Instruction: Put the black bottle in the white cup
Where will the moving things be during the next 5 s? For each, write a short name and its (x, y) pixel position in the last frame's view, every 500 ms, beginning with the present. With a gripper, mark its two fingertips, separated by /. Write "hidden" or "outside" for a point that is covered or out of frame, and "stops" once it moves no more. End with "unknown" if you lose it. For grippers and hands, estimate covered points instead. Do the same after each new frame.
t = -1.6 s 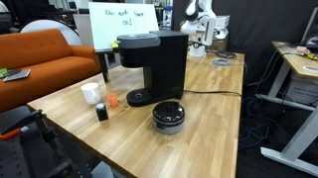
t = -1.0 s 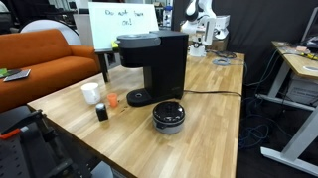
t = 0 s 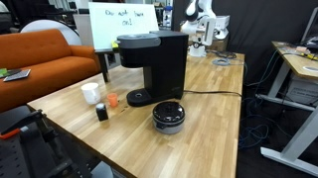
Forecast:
black two-finger gripper: outside outside (89, 8)/(118, 13) (89, 28)/(118, 35) (88, 33)/(118, 41) (85, 50)/(113, 57) (85, 63)/(112, 70) (82, 73)/(109, 78) (67, 86)/(95, 90) (68, 86)/(97, 90) (74, 89)/(101, 92)

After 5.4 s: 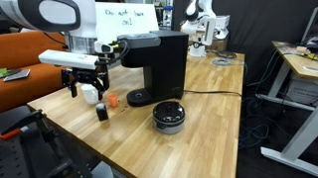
black bottle with silver cap: (102, 112) (104, 111) (103, 111) (102, 111) (102, 111) (101, 106) (99, 97) (86, 86) (87, 67) (86, 65) (87, 70)
black two-finger gripper: (74, 97)/(100, 100) (84, 101)/(108, 103) (89, 102)/(113, 104) (89, 107)/(112, 109) (93, 111)/(110, 112) (94, 108)/(108, 109) (94, 100)/(105, 101) (82, 89)/(94, 90) (82, 70)/(93, 70) (81, 69)/(91, 69) (82, 73)/(92, 73)

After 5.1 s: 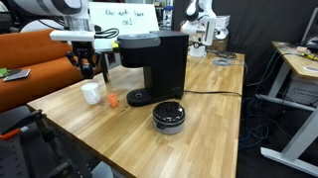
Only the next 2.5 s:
black bottle with silver cap: (87, 71) (86, 78) (86, 84) (88, 90) (88, 92) (88, 94)
black two-finger gripper: (82, 74)/(92, 75) (80, 80)/(91, 81) (79, 83)/(92, 84) (79, 84)/(94, 85) (72, 80)/(91, 82) (63, 75)/(86, 78)

